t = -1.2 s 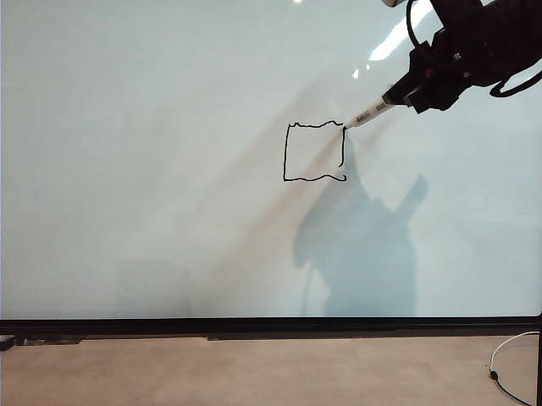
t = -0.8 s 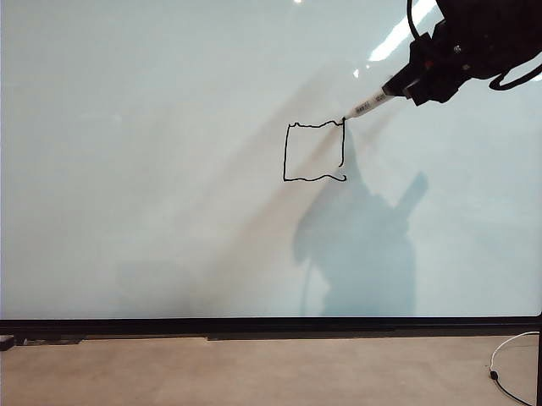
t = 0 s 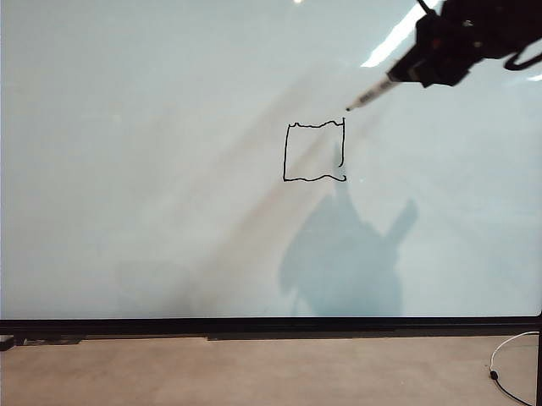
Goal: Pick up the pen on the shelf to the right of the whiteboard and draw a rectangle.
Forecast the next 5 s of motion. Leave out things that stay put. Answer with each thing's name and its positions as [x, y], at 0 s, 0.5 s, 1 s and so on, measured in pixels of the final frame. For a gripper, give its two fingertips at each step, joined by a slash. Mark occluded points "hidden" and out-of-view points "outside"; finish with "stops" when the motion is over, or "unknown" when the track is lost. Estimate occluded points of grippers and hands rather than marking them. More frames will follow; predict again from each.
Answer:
white marker pen: [385, 85] [426, 73] [470, 85] [500, 98] [521, 100] [530, 116] [540, 123] hidden hidden hidden hidden
robot's right gripper: [389, 71]/[393, 68] [437, 56]/[442, 54] [490, 60]/[495, 58] [518, 88]/[523, 86] [540, 87]/outside outside outside outside outside outside outside

